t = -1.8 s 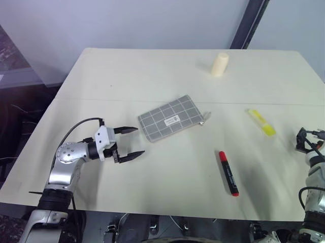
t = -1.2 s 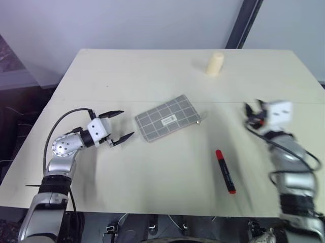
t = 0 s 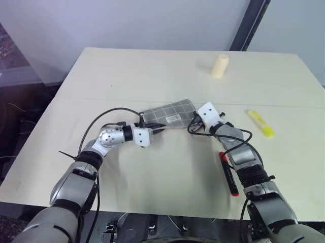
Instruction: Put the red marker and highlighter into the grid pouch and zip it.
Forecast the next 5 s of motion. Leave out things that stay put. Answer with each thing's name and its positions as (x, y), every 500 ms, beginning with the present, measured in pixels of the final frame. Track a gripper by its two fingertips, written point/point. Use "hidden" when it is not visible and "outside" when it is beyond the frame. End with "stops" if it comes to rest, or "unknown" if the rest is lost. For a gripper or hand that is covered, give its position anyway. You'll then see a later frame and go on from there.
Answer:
gray grid pouch: (170, 115) (168, 110) (172, 111) (170, 110) (178, 112) (180, 112) (181, 110) (179, 108) (180, 107) (179, 106) (183, 105)
yellow highlighter: (262, 123) (262, 123) (262, 123) (262, 123) (262, 123) (262, 123) (262, 123) (262, 123) (262, 123) (263, 123) (223, 119)
left gripper: (166, 125)/(165, 129) (161, 120)/(161, 124) (164, 118)/(164, 122) (162, 117)/(162, 120) (171, 119)/(171, 123) (172, 119)/(172, 123) (174, 116)/(174, 119) (172, 114)/(172, 117) (173, 112)/(173, 116) (172, 113)/(172, 116) (174, 109)/(175, 113)
right gripper: (193, 112)/(198, 113) (199, 116)/(218, 105) (193, 122)/(210, 111) (196, 120)/(200, 118) (170, 129)/(173, 126) (164, 130)/(166, 128) (168, 139)/(175, 125) (203, 126)/(220, 112) (254, 115)/(266, 112) (257, 126)/(268, 120) (220, 127)/(229, 120)

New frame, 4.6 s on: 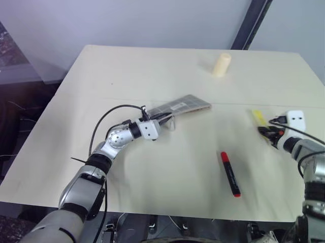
gray grid pouch: (179, 106) (184, 105) (183, 111) (179, 119) (179, 121) (180, 123) (182, 124) (185, 125) (189, 127) (196, 128) (201, 127)
yellow highlighter: (263, 123) (213, 118) (207, 123) (197, 127) hidden hidden hidden hidden hidden hidden hidden
red and black marker: (230, 174) (230, 174) (230, 174) (230, 174) (230, 174) (230, 174) (224, 165) (214, 150) (205, 136) (199, 130) (202, 129)
left gripper: (172, 113)/(172, 116) (175, 108)/(175, 112) (175, 115)/(175, 119) (175, 124)/(174, 129) (173, 126)/(173, 130) (172, 128)/(171, 132) (174, 129)/(173, 133) (178, 130)/(178, 133) (182, 130)/(182, 134) (188, 128)/(187, 132) (191, 123)/(190, 128)
right gripper: (257, 128)/(269, 121) (211, 127)/(219, 120) (206, 129)/(213, 122) (197, 131)/(202, 124) (198, 135)/(211, 124) (199, 138)/(219, 124) (206, 143)/(225, 134) (205, 139)/(217, 133) (203, 135)/(209, 132) (195, 139)/(202, 133) (191, 150)/(201, 139)

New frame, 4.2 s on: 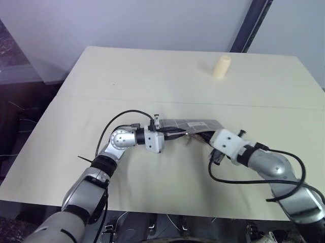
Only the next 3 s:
gray grid pouch: (192, 129) (198, 128) (203, 127) (204, 127) (202, 131) stops
red and black marker: (198, 131) (200, 130) (203, 129) (205, 128) hidden hidden hidden
left gripper: (186, 130)/(185, 134) (189, 126)/(188, 130) (192, 122)/(191, 126) (193, 123)/(192, 127) (192, 132)/(191, 136) (190, 132)/(189, 136) (187, 131)/(186, 135)
right gripper: (197, 133)/(203, 130) (193, 144)/(201, 136) (189, 154)/(200, 141) (186, 157)/(199, 141) (181, 144)/(193, 136) (203, 147)/(209, 144) (227, 151)/(230, 149)

